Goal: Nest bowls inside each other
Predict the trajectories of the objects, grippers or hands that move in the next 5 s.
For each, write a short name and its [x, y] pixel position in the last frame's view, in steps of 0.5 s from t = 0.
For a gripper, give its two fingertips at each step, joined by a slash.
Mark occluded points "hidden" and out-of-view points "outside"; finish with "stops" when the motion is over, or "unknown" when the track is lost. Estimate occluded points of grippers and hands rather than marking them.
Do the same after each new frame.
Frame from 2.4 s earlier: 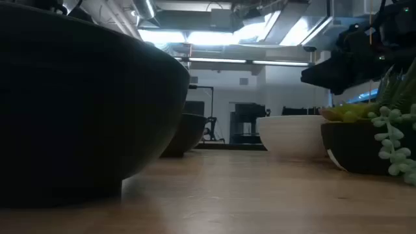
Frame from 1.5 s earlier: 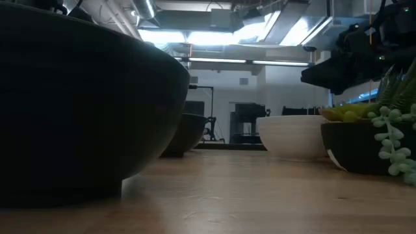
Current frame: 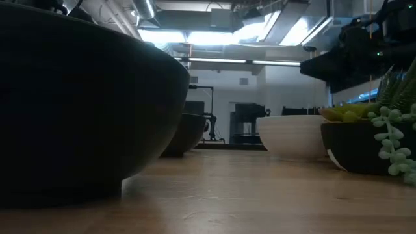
black bowl: hidden hidden hidden hidden hidden hidden hidden hidden hidden [304, 101] [271, 81]
robot's right gripper: [300, 65]/[299, 70] [298, 61]/[298, 66] [319, 61]/[319, 66] [341, 96]/[341, 97] [339, 118]/[340, 118] [335, 120]/[336, 119] [338, 123]/[338, 123] [340, 135]/[339, 133] [336, 135]/[336, 135] [312, 108]/[312, 108] [267, 65]/[267, 65]

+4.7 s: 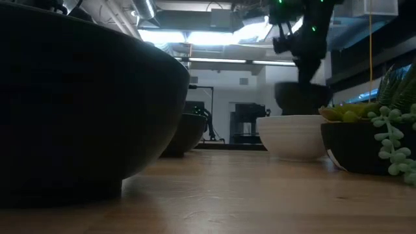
black bowl: [172, 135] [172, 135] [172, 135] [175, 135] [190, 135] [197, 135] [195, 135] stops
black bowl: [304, 101] [248, 77] [202, 78] [187, 92] [195, 108] [199, 114] [196, 118] [193, 127] stops
robot's right gripper: [298, 92]/[298, 92] [245, 57]/[245, 58] [197, 62]/[197, 62] [189, 86]/[189, 86] [199, 101]/[199, 101] [201, 104]/[200, 105] [200, 102]/[196, 104] [197, 41]/[196, 46] [258, 6]/[257, 13] [298, 15]/[294, 24] [297, 17]/[295, 26]

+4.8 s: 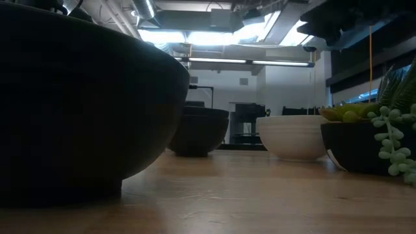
black bowl: hidden hidden hidden hidden hidden hidden hidden hidden [168, 42] [178, 66] [192, 101]
robot's left gripper: [126, 70]/[125, 66] [125, 71]/[125, 66] [126, 65]/[125, 55] [112, 66]/[107, 55] [91, 99]/[78, 90] [79, 119]/[63, 113] [74, 127]/[69, 125] [93, 123]/[93, 123] [156, 61]/[156, 61] [178, 75]/[178, 75] [187, 102]/[187, 102]
robot's right gripper: [300, 19]/[296, 29] [295, 22]/[295, 30] [295, 23]/[295, 31] [295, 24]/[295, 32] [293, 26]/[294, 34] [291, 29]/[291, 38] stops

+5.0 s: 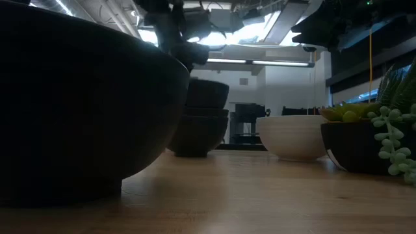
black bowl: [192, 101] [192, 112] [192, 119] [188, 119] stops
robot's left gripper: [187, 102]/[187, 102] [187, 109]/[187, 109] [186, 110]/[187, 109] [184, 106]/[185, 107] [191, 43]/[191, 36] outside outside [137, 34]/[124, 9] [118, 80]/[102, 59] [130, 92]/[118, 78] [127, 115]/[114, 105]

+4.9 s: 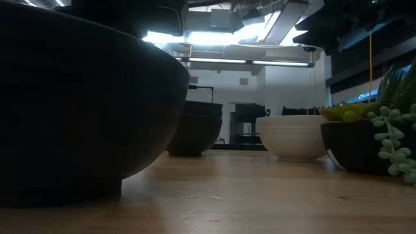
black bowl: [46, 104] [46, 104] [41, 104] [94, 88] [147, 72] [180, 70] [181, 89] [183, 109] stops
robot's left gripper: [126, 115]/[112, 104] [127, 119]/[117, 112] [122, 117]/[121, 117] [116, 110]/[116, 110] [155, 63]/[155, 63] [182, 65]/[182, 65] [179, 81]/[179, 81] [174, 99]/[175, 99] [173, 99]/[176, 98] [174, 70]/[176, 65] [148, 23]/[142, 11]

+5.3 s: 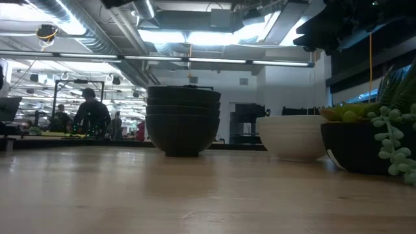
beige bowl: hidden hidden hidden hidden hidden hidden [41, 70] [144, 20] [176, 3] [176, 65] [177, 83]
robot's left gripper: [109, 13]/outside outside outside outside outside outside [85, 92]/[85, 92] [178, 26]/[178, 26] [165, 21]/[165, 21] [164, 80]/[164, 79] [164, 86]/[164, 86]

